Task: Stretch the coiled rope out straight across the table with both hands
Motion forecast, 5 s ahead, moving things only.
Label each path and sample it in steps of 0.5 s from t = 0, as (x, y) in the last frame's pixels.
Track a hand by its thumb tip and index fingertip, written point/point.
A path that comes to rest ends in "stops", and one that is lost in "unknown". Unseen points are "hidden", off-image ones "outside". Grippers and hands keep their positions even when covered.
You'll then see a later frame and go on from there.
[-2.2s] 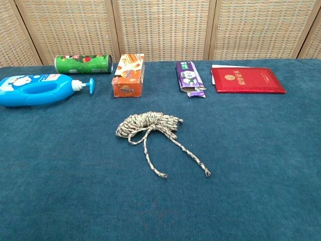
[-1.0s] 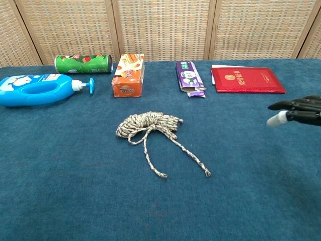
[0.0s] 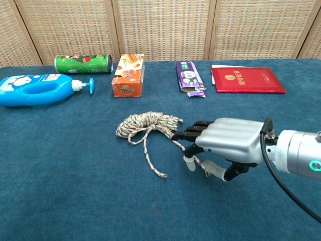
left robot hand: outside outside outside outside outside outside outside outside outside (44, 157)/(80, 105) (124, 161)/(142, 143)
right robot hand: (205, 164)/(193, 169) (216, 168)/(207, 175) (231, 148)/(223, 154) (225, 147)/(215, 139) (216, 149)/(208, 139) (214, 153)/(207, 143) (214, 154)/(209, 147) (214, 155)/(211, 149) (213, 153)/(211, 150) (210, 153)/(208, 149) (208, 153)/(206, 149)

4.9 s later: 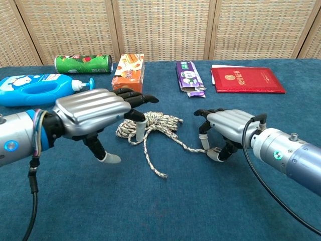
coiled speckled rope: (154, 129) (154, 129) (154, 129) (154, 129) (154, 129) (154, 129) (154, 128) (151, 125) (142, 121) (138, 125) (138, 126)
left robot hand: (119, 160)/(139, 140) (142, 166)/(153, 154) (153, 175)/(161, 166) (158, 177)/(163, 170) (164, 178)/(168, 173) (163, 174)/(165, 172) (155, 164)/(157, 161) (110, 136)/(111, 133) (41, 107)/(43, 104) (7, 102)/(8, 99) (1, 105)/(9, 80)
right robot hand: (208, 153)/(207, 149) (206, 152)/(205, 149) (207, 151)/(206, 148) (207, 152)/(206, 149) (209, 152)/(207, 149) (209, 152)/(208, 149) (212, 150)/(211, 147) (222, 138)/(221, 135) (248, 119)/(246, 116) (272, 113)/(271, 110) (273, 114)/(266, 92)

